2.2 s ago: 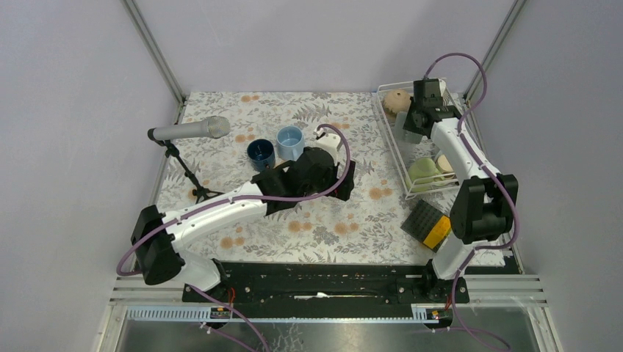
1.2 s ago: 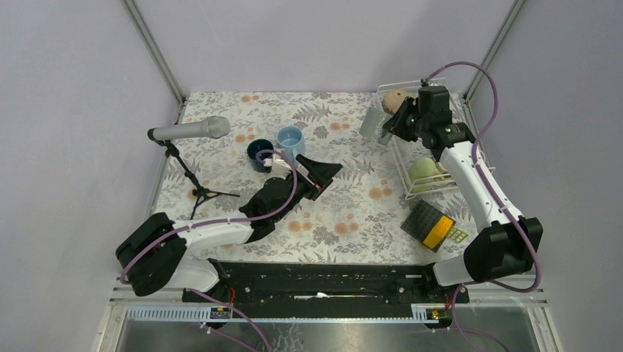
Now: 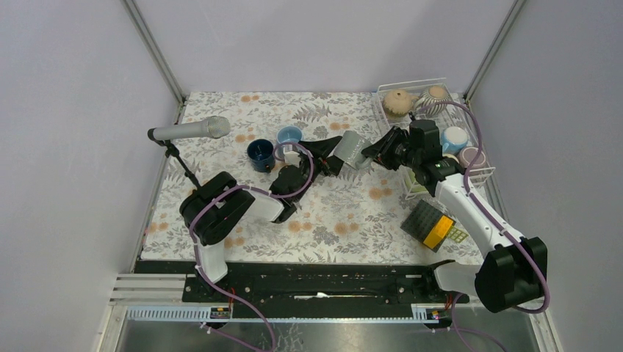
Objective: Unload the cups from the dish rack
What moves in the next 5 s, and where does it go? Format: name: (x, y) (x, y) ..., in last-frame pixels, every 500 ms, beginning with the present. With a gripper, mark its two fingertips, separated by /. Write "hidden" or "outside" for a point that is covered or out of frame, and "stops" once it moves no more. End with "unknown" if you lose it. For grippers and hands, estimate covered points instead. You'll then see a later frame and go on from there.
grey-green mug: (352, 149) (356, 148) (358, 150) (353, 169) (354, 160) (340, 153) (326, 146) (320, 143) stops
robot's left gripper: (347, 150)/(341, 136) (349, 140)/(348, 138) (355, 141)/(354, 140) (355, 162)/(356, 161) (362, 155)/(364, 155) (345, 155)/(347, 156) (335, 143)/(337, 144) (331, 145)/(332, 145) (330, 145)/(332, 145) (328, 139)/(331, 140) (323, 133)/(335, 136)
robot's right gripper: (363, 151)/(366, 154) (364, 152)/(367, 156) (364, 149)/(375, 162) (377, 153)/(396, 168) (378, 151)/(398, 166) stops

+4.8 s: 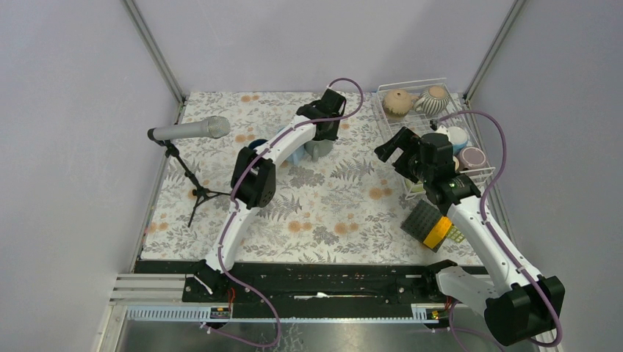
robot's left gripper: (327, 136)/(331, 137) (323, 132)/(339, 136) (330, 125)/(355, 133) (344, 140)/(370, 151) (338, 165)/(364, 180) (344, 189)/(367, 208) stops
robot's right gripper: (376, 149)/(397, 163) (376, 147)/(398, 161) (388, 145)/(414, 159) (411, 143)/(437, 158) (425, 130)/(450, 145) (428, 131)/(449, 141) (432, 134)/(451, 144) (432, 139)/(449, 147) (433, 144)/(446, 151) (439, 147)/(446, 151) (441, 147)/(445, 149)

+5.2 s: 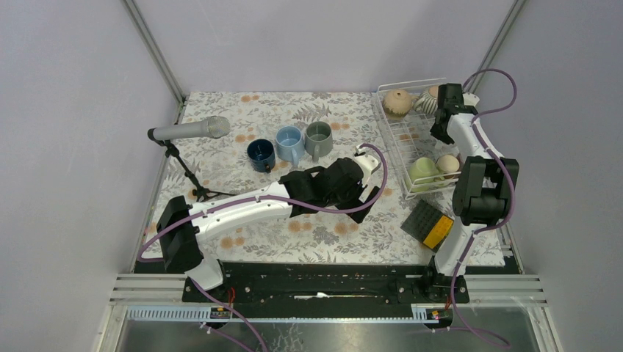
blue and white gradient mug: hidden hidden hidden (398, 112) (374, 137) (353, 149) (348, 152) (347, 153) (342, 157) (346, 158) (351, 160)
robot's left gripper: (345, 191)/(369, 210) (344, 189)/(368, 208) (336, 193)/(362, 207) (324, 199)/(346, 199) (323, 183)/(331, 174) (331, 179)/(331, 167) (335, 163)/(333, 152) (337, 155)/(335, 148) (337, 152)/(337, 151) (342, 150)/(342, 149) (351, 154)/(351, 153)
robot's right gripper: (441, 139)/(445, 141) (439, 128)/(443, 130) (434, 110)/(438, 112) (397, 125)/(401, 126) (369, 155)/(373, 156) (355, 161)/(358, 163) (350, 162)/(353, 164) (347, 167)/(349, 169) (343, 168)/(345, 170) (341, 164)/(348, 171) (354, 162)/(371, 170)

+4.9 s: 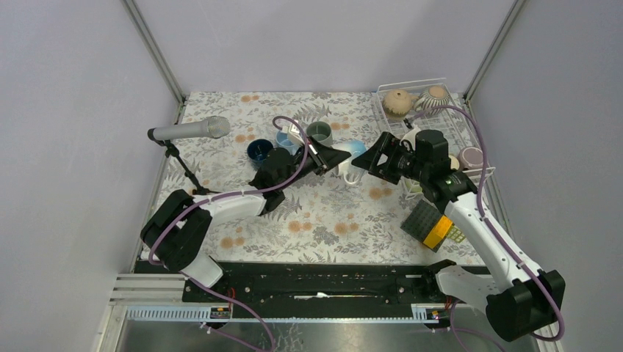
blue and white gradient mug: (350, 159) (363, 165) (355, 165) (349, 158) (344, 153) (343, 154) (344, 154) (344, 153) (344, 152) (344, 152) hidden
robot's left gripper: (350, 154)/(350, 153) (368, 159)/(369, 159) (363, 162)/(364, 162) (357, 154)/(358, 154) (352, 150)/(352, 150) (351, 153)/(351, 153) (350, 148)/(355, 151) (350, 146)/(359, 150) (350, 134)/(373, 144) (351, 135)/(376, 145) (335, 149)/(361, 159)
robot's right gripper: (352, 162)/(369, 170) (376, 158)/(399, 169) (387, 150)/(412, 162) (395, 148)/(420, 160) (397, 148)/(422, 160) (396, 148)/(421, 160) (395, 148)/(420, 161) (394, 151)/(419, 163) (393, 152)/(419, 164) (396, 148)/(424, 160) (413, 150)/(440, 164)

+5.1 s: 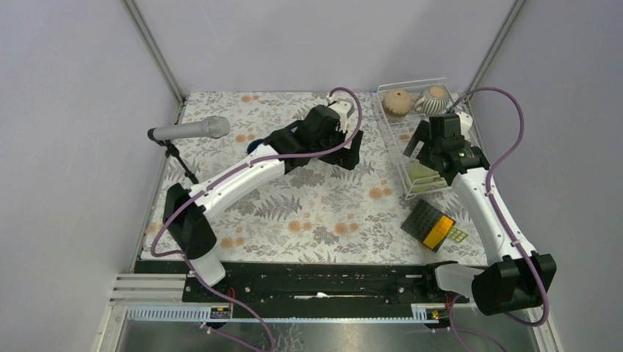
light green mug: (423, 172) (423, 172) (423, 172) (423, 172) (423, 171) (422, 170) (418, 164) (413, 153) (409, 143) stops
robot's left gripper: (332, 150)/(358, 160) (320, 167)/(345, 179) (320, 170)/(345, 182) (321, 172)/(345, 185) stops
robot's right gripper: (412, 151)/(439, 164) (409, 154)/(436, 165) (409, 156)/(436, 168) (410, 159)/(436, 169) (410, 161)/(435, 171) (407, 161)/(430, 171) (400, 153)/(422, 165) (395, 142)/(415, 155) (391, 132)/(411, 145) (390, 130)/(414, 143) (401, 134)/(426, 142)

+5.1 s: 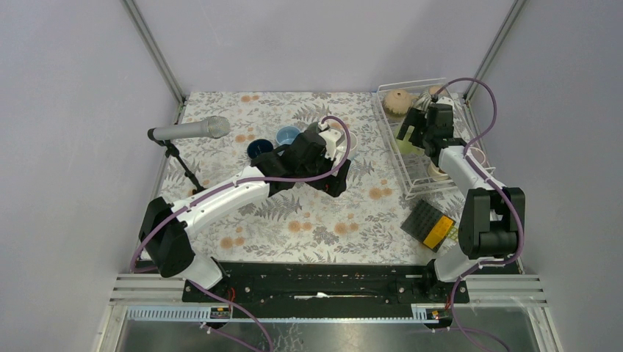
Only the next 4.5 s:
robot's right gripper: (401, 132)/(426, 140) (396, 130)/(421, 137) (393, 131)/(416, 139) (395, 140)/(415, 148) (404, 145)/(418, 150) (403, 146)/(414, 150) (401, 148)/(411, 150) (403, 147)/(411, 149) stops

